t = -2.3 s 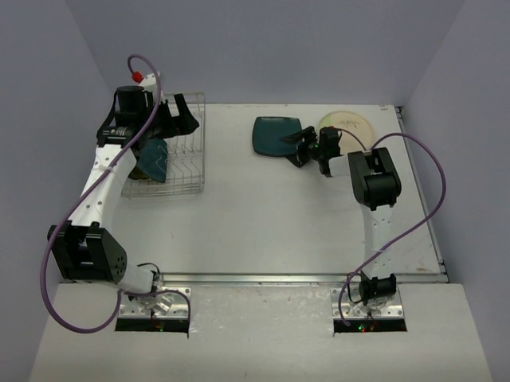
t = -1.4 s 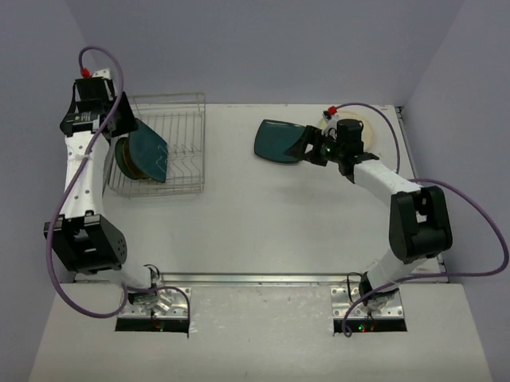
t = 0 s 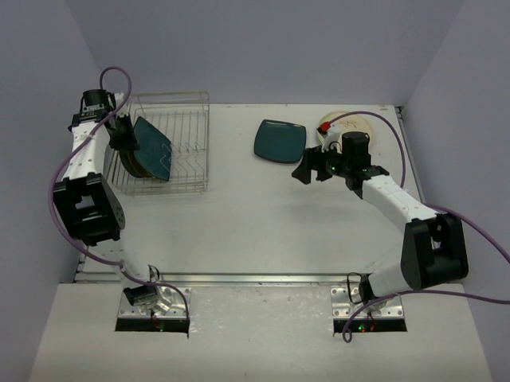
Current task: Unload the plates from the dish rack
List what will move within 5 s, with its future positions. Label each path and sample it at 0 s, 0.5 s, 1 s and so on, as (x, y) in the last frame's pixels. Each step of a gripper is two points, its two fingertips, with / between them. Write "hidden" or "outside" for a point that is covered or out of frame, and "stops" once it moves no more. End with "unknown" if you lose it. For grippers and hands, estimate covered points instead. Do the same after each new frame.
dark teal square plate: (152, 149) (145, 134) (165, 120) (224, 173) (239, 192) (242, 197) (243, 203) (261, 164) (278, 137) (280, 133) (284, 135)
robot's left gripper: (138, 147)/(139, 147) (130, 132)/(130, 132) (147, 115)/(147, 115) (211, 161)/(211, 162) (226, 177)/(226, 177) (231, 181)/(231, 181) (234, 178)/(236, 184) (201, 141)/(220, 156) (186, 127)/(209, 139) (188, 133)/(211, 143) (190, 136)/(212, 145)
robot's right gripper: (292, 174)/(309, 168) (290, 176)/(307, 170) (285, 178)/(300, 170) (275, 160)/(285, 146) (264, 190)/(267, 175) (263, 190)/(264, 187) (265, 195)/(265, 195) (281, 166)/(281, 166) (299, 134)/(299, 135) (297, 137)/(297, 137) (303, 139)/(303, 139)

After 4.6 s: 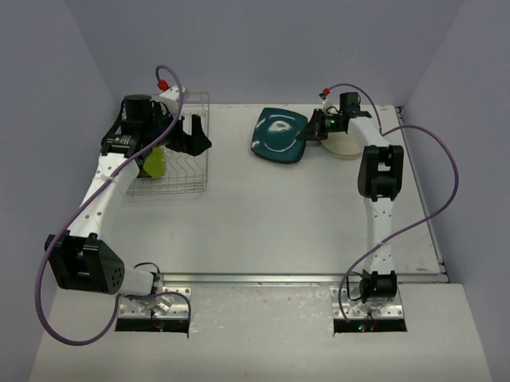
lime green round plate: (151, 156) (151, 156) (151, 156) (151, 156) (151, 156) (151, 156) (151, 156) (151, 156) (136, 133) (194, 140) (227, 155)
robot's left gripper: (189, 134)/(211, 144) (190, 136)/(212, 145) (191, 138)/(213, 146) (191, 138)/(213, 146) (176, 136)/(202, 140) (130, 121)/(153, 118) (135, 145)/(144, 145) (140, 153)/(142, 153) (125, 130)/(125, 130) (188, 141)/(188, 141) (221, 172)/(221, 173)
robot's right gripper: (298, 137)/(298, 137) (303, 138)/(303, 138) (301, 132)/(309, 135) (291, 134)/(305, 132) (294, 134)/(313, 131) (299, 116)/(320, 110) (301, 172)/(322, 163) (301, 171)/(322, 162) (300, 167)/(321, 159) (282, 166)/(296, 157) (256, 187)/(262, 180)

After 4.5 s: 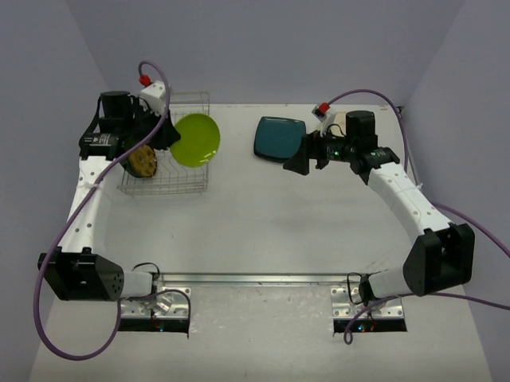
lime green round plate: (194, 140) (227, 155) (259, 171) (295, 185) (316, 188) (314, 182) (312, 183) stops
yellow patterned plate with brown rim: (142, 156) hidden hidden (142, 156) (142, 156) (142, 156) (142, 156) (142, 156) (141, 152) (149, 137) (201, 124)
robot's left gripper: (181, 135)/(181, 135) (221, 172)/(221, 172) (221, 172)/(228, 181) (176, 146)/(198, 151) (138, 142)/(163, 139) (117, 133)/(140, 130) (123, 145)/(141, 142) (126, 152)/(136, 151) (132, 154)/(132, 154) (127, 126)/(127, 126) (181, 121)/(181, 121)
robot's right gripper: (284, 166)/(299, 156) (256, 187)/(263, 179) (257, 182)/(257, 182) (328, 192)/(328, 192) (329, 194)/(329, 194) (328, 189)/(329, 189) (320, 190)/(328, 195) (319, 184)/(333, 189) (322, 179)/(337, 180) (321, 172)/(338, 171) (288, 173)/(303, 162)

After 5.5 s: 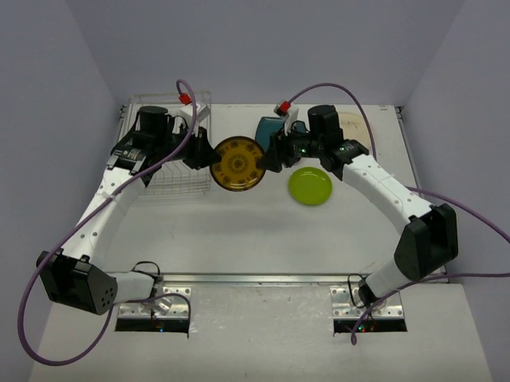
yellow patterned plate with brown rim: (238, 163) (249, 156) (297, 174) (309, 185) stops
blue floral round plate: hidden hidden (136, 157) (136, 157) (136, 157) (136, 157) (135, 155) (148, 141) (210, 132) (261, 179) (281, 174)
robot's left gripper: (221, 158)/(222, 158) (197, 146)/(220, 156) (161, 136)/(189, 139) (162, 142)/(190, 143) (145, 132)/(170, 131) (118, 147)/(132, 146) (125, 151)/(126, 151) (122, 121)/(123, 121) (214, 133)/(214, 133) (250, 171)/(250, 172) (228, 154)/(247, 168)
robot's right gripper: (257, 164)/(266, 156) (269, 158)/(269, 158) (322, 179)/(322, 179) (318, 189)/(328, 195) (325, 168)/(345, 173) (329, 163)/(352, 163) (329, 166)/(351, 166) (327, 161)/(350, 159) (299, 159)/(314, 150) (270, 173)/(272, 171) (305, 163)/(305, 163)

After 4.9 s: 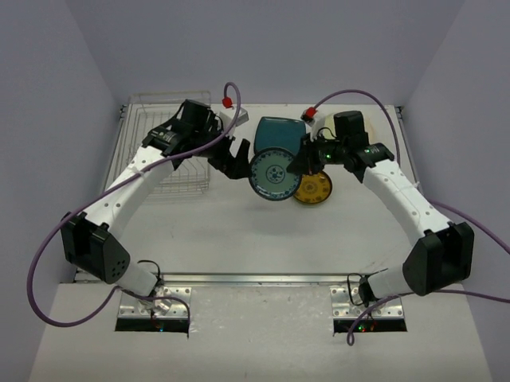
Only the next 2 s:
blue floral round plate: (275, 174) (319, 180) (314, 183) stops
robot's left gripper: (235, 158)/(251, 174) (203, 141)/(225, 149) (201, 143)/(224, 151) (176, 136)/(203, 141) (137, 167)/(167, 169)
robot's right gripper: (289, 168)/(289, 168) (331, 179)/(331, 179) (318, 172)/(334, 180) (330, 155)/(351, 156) (340, 186)/(365, 180)

